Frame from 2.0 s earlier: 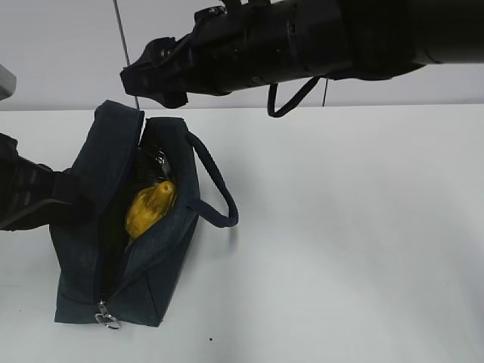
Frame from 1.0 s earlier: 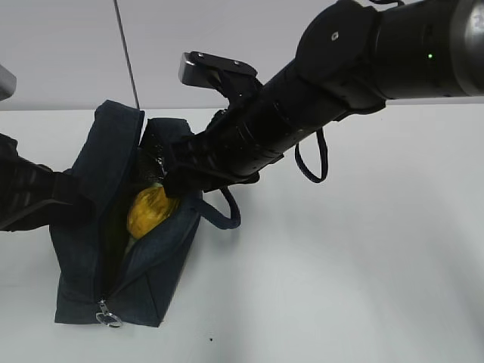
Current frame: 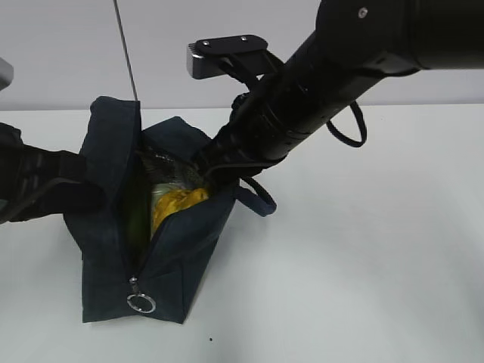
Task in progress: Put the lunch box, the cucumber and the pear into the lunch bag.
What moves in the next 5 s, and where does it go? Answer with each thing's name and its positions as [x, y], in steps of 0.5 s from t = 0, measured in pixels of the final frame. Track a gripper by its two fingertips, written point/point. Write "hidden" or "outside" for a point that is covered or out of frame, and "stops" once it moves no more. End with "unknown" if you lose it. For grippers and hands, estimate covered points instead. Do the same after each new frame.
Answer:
dark blue lunch bag: [147, 214] [210, 196] [241, 193] [245, 194] [245, 197] [247, 201] [248, 205] stops
yellow pear: [177, 210] [241, 197] [255, 197] [254, 200] stops
green cucumber: [136, 215] [198, 195] [224, 194] [226, 199] hidden hidden hidden hidden hidden hidden hidden
pale green lunch box: [163, 225] [225, 213] [248, 211] [249, 213] [248, 216] [249, 217] stops
robot's left gripper: [101, 201]/[101, 201] [162, 171]/[162, 171] [200, 185]/[200, 185] [203, 182]/[203, 182] [204, 191]/[216, 185] [201, 196]/[220, 188] [192, 217]/[208, 218] [199, 226]/[215, 231] [205, 218]/[215, 222] [214, 233]/[214, 233] [215, 238]/[215, 238]
robot's right gripper: [223, 172]/[223, 172] [299, 154]/[299, 154] [305, 135]/[306, 134] [289, 151]/[293, 149] [270, 152]/[296, 133] [283, 113]/[313, 95] [291, 109]/[315, 96] [288, 198]/[309, 183] [304, 263]/[321, 242] [284, 318]/[299, 292] outside/[277, 351]

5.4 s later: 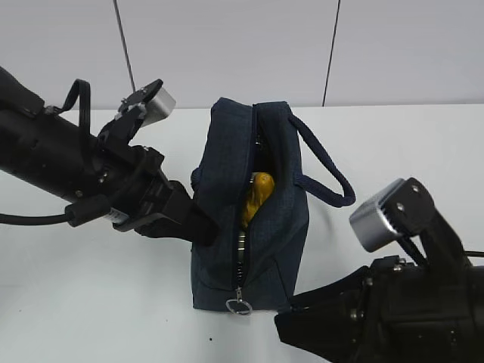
robot's left gripper: [214, 236]/[215, 236] [214, 233]/[214, 233] [214, 233]/[214, 233] [214, 233]/[214, 233] [215, 232]/[215, 232] [215, 232]/[215, 232] [215, 232]/[215, 232] [215, 231]/[216, 232] [216, 234]/[219, 235] [210, 233]/[229, 236] [215, 225]/[228, 226]
robot's right gripper: [277, 328]/[289, 313] outside/[273, 353] [250, 347]/[262, 319] [246, 328]/[258, 300] [231, 333]/[242, 309] [230, 321]/[233, 316] [232, 314]/[232, 314] [236, 283]/[236, 283] [244, 242]/[244, 241] [243, 202]/[243, 202] [244, 179]/[244, 179]

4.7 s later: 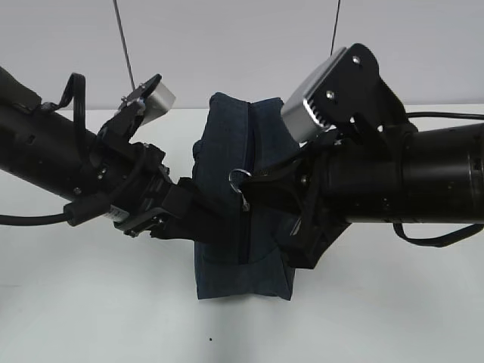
dark blue lunch bag: [248, 198] [247, 195] [247, 197] [245, 202] [248, 208] [249, 209] [250, 209] [250, 209] [245, 215] [242, 217] [247, 218]
robot's left gripper: [210, 233]/[229, 236] [219, 224]/[223, 224] [220, 230]/[221, 230] [217, 242]/[217, 242] [212, 255]/[212, 255] [212, 258]/[212, 258] [211, 257]/[212, 257] [196, 228]/[209, 233] [183, 134]/[200, 127] [193, 121]/[210, 111] [216, 132]/[232, 123]
robot's right gripper: [245, 188]/[245, 188] [245, 168]/[245, 168] [245, 134]/[245, 134] [233, 111]/[233, 111] [264, 81]/[264, 81] [255, 78]/[255, 78] [259, 77]/[260, 77] [253, 75]/[253, 74] [245, 81]/[245, 81] [243, 81]/[243, 81] [255, 83]/[256, 84]

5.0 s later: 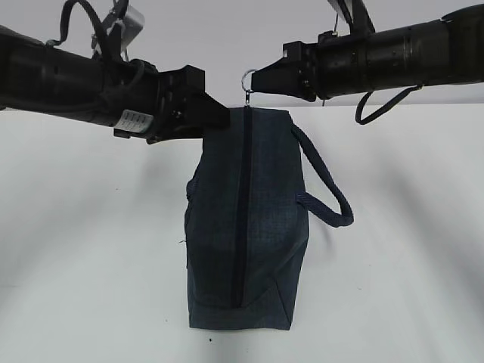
dark blue lunch bag: [247, 218] [249, 216] [252, 218] [254, 215] [253, 213] [247, 208] [242, 194] [238, 196] [234, 199] [231, 201] [231, 201]
robot's left gripper: [214, 130]/[230, 121] [224, 130]/[229, 128] [233, 134]/[235, 133] [237, 127]/[239, 127] [242, 120]/[244, 120] [233, 113]/[235, 112] [206, 99]/[225, 92] [187, 85]/[212, 84] [132, 51]/[160, 53] [55, 122]/[84, 128] outside
robot's right gripper: [256, 83]/[256, 83] [261, 81]/[261, 81] [263, 88]/[263, 88] [271, 92]/[271, 93] [275, 118]/[275, 119] [274, 116]/[275, 117] [275, 94]/[288, 98] [318, 87]/[336, 86] [367, 36]/[392, 37] outside outside

